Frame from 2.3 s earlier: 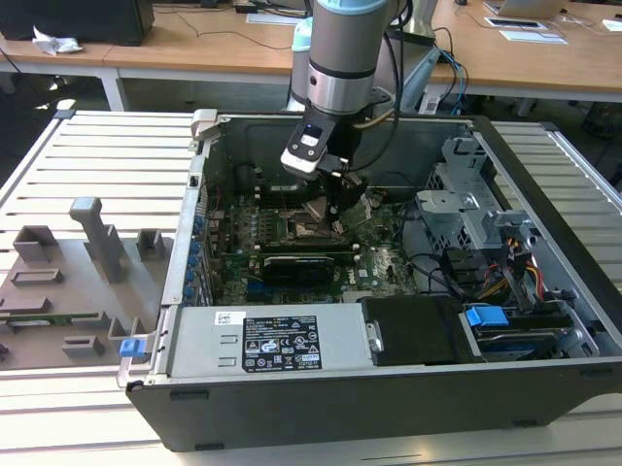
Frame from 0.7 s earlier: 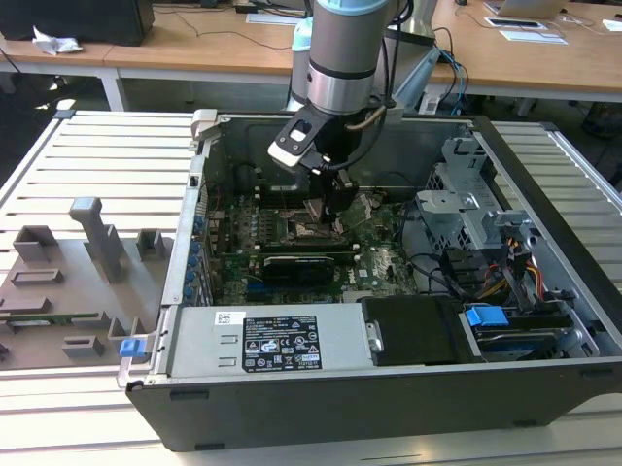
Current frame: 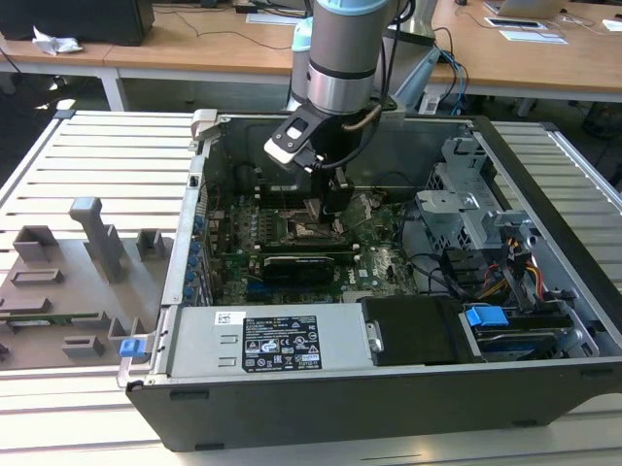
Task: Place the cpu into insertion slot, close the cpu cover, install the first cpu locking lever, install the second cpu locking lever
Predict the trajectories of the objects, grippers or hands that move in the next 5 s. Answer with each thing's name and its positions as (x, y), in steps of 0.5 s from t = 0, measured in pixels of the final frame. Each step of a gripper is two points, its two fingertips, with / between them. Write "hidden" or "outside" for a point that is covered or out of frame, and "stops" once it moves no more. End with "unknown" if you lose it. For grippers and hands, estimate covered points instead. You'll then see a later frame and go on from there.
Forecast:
gripper: (326, 223)/(317, 203) (325, 223)/(318, 203) (324, 223)/(318, 203) (324, 223)/(319, 202) (323, 223)/(319, 202) (323, 223)/(320, 202) (323, 224)/(320, 203) (323, 225)/(319, 205) (322, 228)/(319, 208) (322, 231)/(319, 211) (321, 235)/(318, 214)

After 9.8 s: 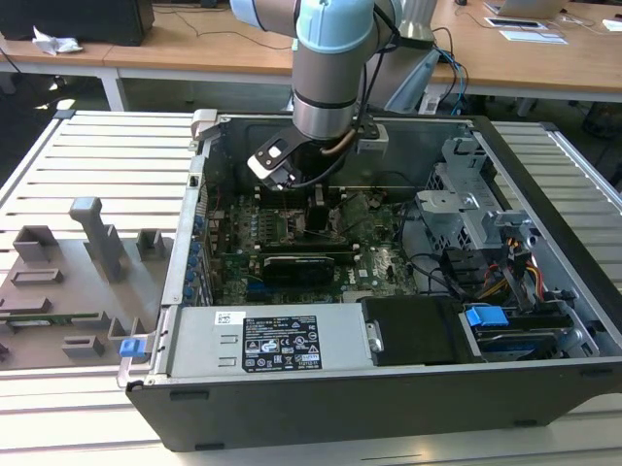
gripper: (311, 241)/(308, 215) (311, 232)/(309, 213) (308, 229)/(307, 218) (305, 225)/(305, 224) (305, 228)/(305, 228) (314, 227)/(314, 227) (315, 218)/(315, 217) (316, 210)/(316, 209) (316, 204)/(316, 204) (317, 198)/(317, 198) (318, 190)/(318, 190)

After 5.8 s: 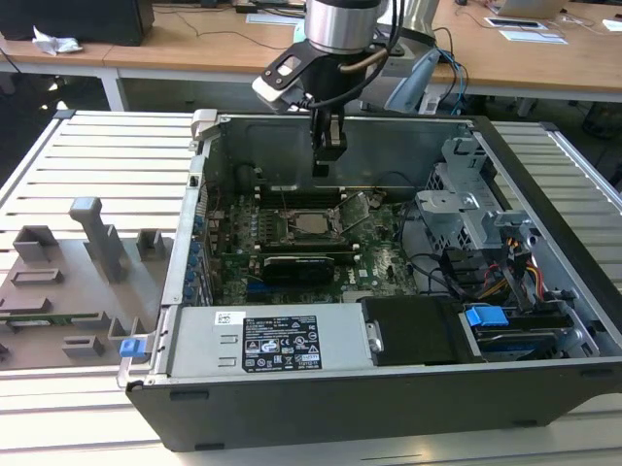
gripper: (319, 177)/(319, 176) (319, 176)/(319, 176) (319, 176)/(319, 176) (321, 176)/(321, 176) (337, 176)/(337, 176) (348, 176)/(348, 176) (363, 175)/(363, 175) (374, 175)/(374, 175) (381, 175)/(381, 175) (383, 176)/(383, 176) (383, 182)/(383, 182)

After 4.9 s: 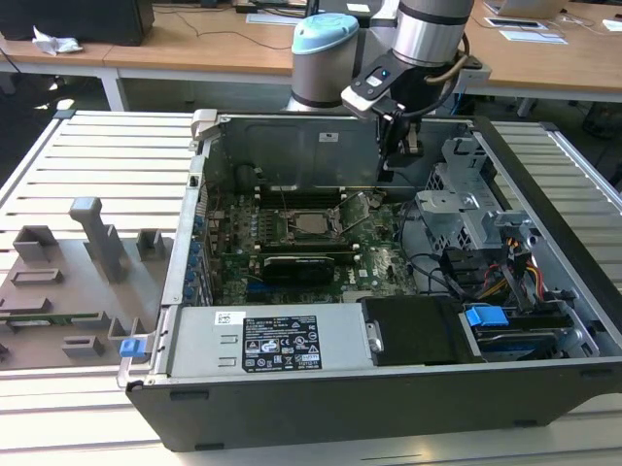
gripper: (383, 181)/(383, 181) (383, 185)/(383, 185) (383, 188)/(383, 187) (383, 191)/(383, 190) (383, 195)/(383, 194) (382, 199)/(382, 199) (381, 204)/(381, 204) (376, 206)/(376, 205) (370, 206)/(369, 205) (365, 206)/(365, 205) (359, 206)/(358, 205)

